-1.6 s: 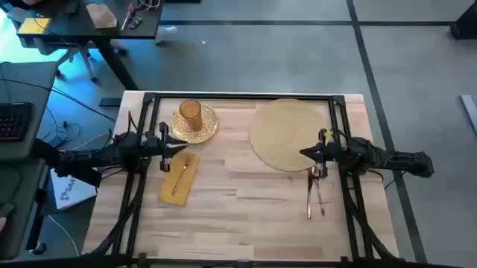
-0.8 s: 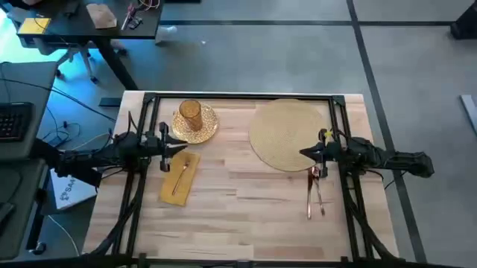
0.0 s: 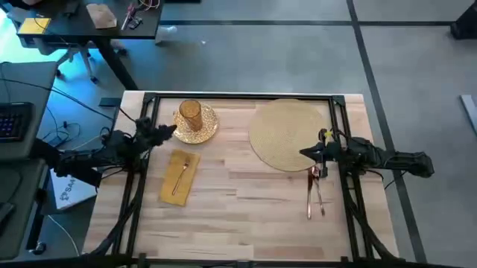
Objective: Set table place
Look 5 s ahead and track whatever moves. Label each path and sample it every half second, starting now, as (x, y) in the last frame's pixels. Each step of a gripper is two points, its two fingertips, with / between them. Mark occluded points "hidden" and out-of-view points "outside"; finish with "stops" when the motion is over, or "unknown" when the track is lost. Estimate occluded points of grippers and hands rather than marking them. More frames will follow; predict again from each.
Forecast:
metal fork: (181, 175) (181, 175) (181, 175) (181, 175) (181, 175) (189, 172) (208, 163) (227, 155) (236, 146) (238, 131) (240, 124)
left gripper: (176, 129)/(177, 125) (177, 143)/(180, 141) (178, 158)/(184, 156) (179, 172)/(188, 172) (180, 172)/(185, 172) (189, 168)/(192, 168) (209, 160)/(211, 159) (229, 153)/(229, 151) (238, 143)/(238, 141) (241, 129)/(241, 127) (242, 122)/(242, 120)
right gripper: (300, 153)/(300, 150) (300, 153)/(300, 150) (300, 153)/(300, 150) (300, 153)/(300, 150) (300, 153)/(300, 150) (300, 151)/(300, 149) (302, 149)/(302, 146) (303, 146)/(303, 143) (301, 133)/(301, 131) (272, 132)/(273, 128) (245, 137)/(248, 131)

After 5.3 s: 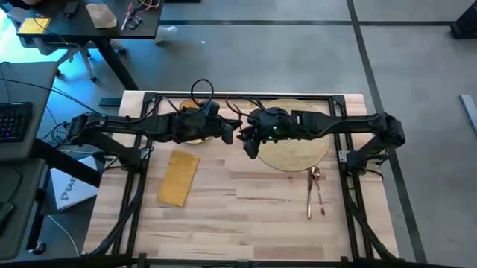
metal fork: (240, 124) (241, 129) (253, 139) (299, 179) (300, 188) (302, 193) stops
left gripper: (242, 123)/(242, 121) (241, 125)/(241, 122) (238, 136)/(234, 130) (237, 138)/(233, 132) (237, 138)/(233, 132) (237, 138)/(233, 132) (238, 139)/(233, 133) (212, 158)/(216, 152) (183, 167)/(192, 163) (182, 167)/(189, 165) (188, 166)/(192, 164)
right gripper: (237, 138)/(240, 132) (239, 135)/(240, 132) (253, 150)/(254, 147) (297, 187)/(299, 185) (298, 195)/(300, 193) (299, 199)/(302, 198) (299, 200)/(304, 197) (295, 195)/(301, 188) (285, 174)/(294, 166) (282, 169)/(292, 161) (282, 169)/(292, 161)

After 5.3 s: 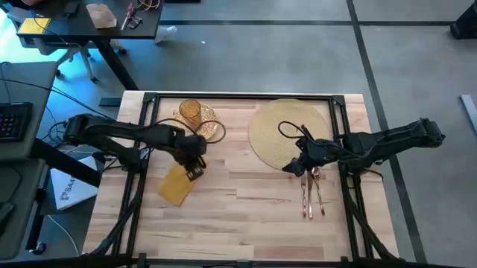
yellow cloth napkin: (181, 179) (187, 179) (188, 179) (192, 182) (205, 188) (237, 183) (226, 182) (222, 185) (222, 188) (226, 192) (224, 197)
left gripper: (192, 165)/(194, 164) (207, 166)/(211, 164) (205, 176)/(210, 175) (210, 181)/(214, 179) (213, 180)/(215, 178) (224, 159)/(224, 157) (224, 156)/(224, 154) (224, 161)/(224, 158) (225, 165)/(224, 163) (222, 174)/(221, 172) (209, 194)/(209, 191)
right gripper: (282, 169)/(292, 161) (275, 165)/(278, 158) (274, 163)/(276, 155) (276, 167)/(277, 159) (277, 171)/(278, 161) (279, 163)/(280, 153) (265, 175)/(268, 163) (252, 176)/(254, 165) (239, 173)/(240, 163) (245, 176)/(243, 167) (248, 178)/(247, 172)

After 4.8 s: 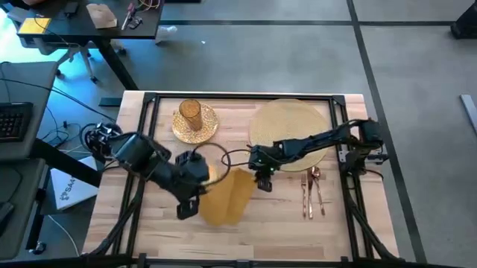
yellow cloth napkin: (226, 196) (221, 199) (223, 200) (221, 201) (218, 202) (221, 202) (221, 191) (229, 193) (231, 193) (247, 155) (246, 167)
left gripper: (210, 188)/(210, 186) (206, 202)/(206, 199) (206, 201)/(206, 199) (206, 201)/(206, 199) (206, 201)/(206, 199) (202, 177)/(202, 175) (216, 170)/(216, 168) (220, 170)/(220, 168) (225, 173)/(225, 171) (251, 158)/(251, 156) (238, 171)/(239, 168)
right gripper: (252, 174)/(251, 170) (243, 185)/(241, 174) (248, 178)/(247, 174) (238, 190)/(234, 176) (232, 188)/(231, 179) (256, 150)/(260, 140) (246, 162)/(246, 152) (235, 167)/(230, 153) (251, 158)/(245, 148) (303, 129)/(305, 121) (281, 143)/(280, 134)

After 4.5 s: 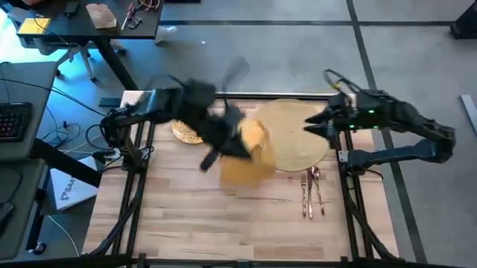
yellow cloth napkin: (247, 155) (246, 167) (245, 180) (246, 183) (251, 181) (256, 176) (258, 136) (269, 106) (255, 160) (253, 176) (250, 192)
left gripper: (251, 158)/(251, 156) (238, 171)/(239, 168) (225, 184)/(226, 181) (223, 181)/(224, 178) (224, 173)/(224, 170) (218, 164)/(218, 162) (214, 100)/(214, 98) (225, 107)/(225, 105) (218, 182)/(218, 179) (207, 201)/(207, 198) (196, 219)/(197, 216)
right gripper: (303, 129)/(305, 121) (281, 143)/(280, 134) (259, 158)/(255, 148) (255, 165)/(252, 158) (258, 165)/(256, 161) (295, 172)/(295, 169) (313, 109)/(313, 106) (324, 111)/(324, 109) (301, 198)/(301, 195) (302, 212)/(301, 209) (303, 225)/(302, 222)

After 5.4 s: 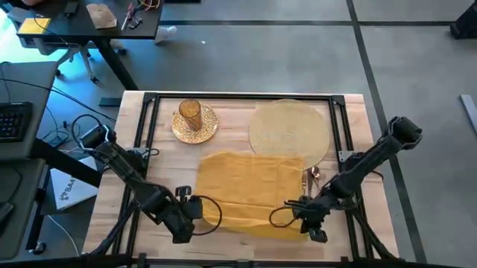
yellow cloth napkin: (250, 195) (249, 199) (249, 197) (255, 155) (259, 131) (258, 157) (256, 197) (258, 188) (259, 183) (259, 187) (256, 190)
left gripper: (199, 213)/(200, 210) (198, 215)/(199, 212) (193, 204)/(194, 201) (205, 134)/(205, 131) (216, 128)/(216, 126) (209, 173)/(209, 171) (195, 208)/(195, 205) (204, 181)/(205, 178) (212, 164)/(213, 161) (209, 172)/(209, 169) (205, 176)/(205, 173)
right gripper: (300, 231)/(300, 228) (297, 238)/(296, 235) (303, 233)/(302, 230) (320, 152)/(319, 149) (314, 144)/(314, 141) (308, 201)/(308, 198) (314, 252)/(313, 249) (312, 205)/(312, 202) (309, 180)/(309, 177) (308, 200)/(308, 197) (309, 209)/(309, 206)

